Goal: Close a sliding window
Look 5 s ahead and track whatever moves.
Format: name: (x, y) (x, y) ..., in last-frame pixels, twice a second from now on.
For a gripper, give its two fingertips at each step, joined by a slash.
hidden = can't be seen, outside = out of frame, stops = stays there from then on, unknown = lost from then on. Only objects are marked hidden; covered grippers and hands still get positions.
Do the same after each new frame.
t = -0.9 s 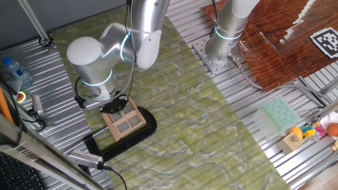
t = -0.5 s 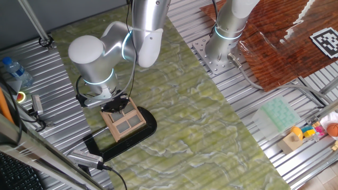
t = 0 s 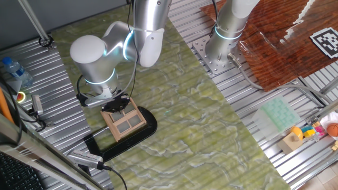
gripper: (121, 112)/(121, 112) (117, 114)/(117, 114) (117, 114)/(117, 114) (115, 115)/(115, 115) (114, 116)/(114, 116) (113, 117)/(113, 117) (113, 117)/(113, 117) (115, 115)/(115, 115) (112, 114)/(112, 114) stops

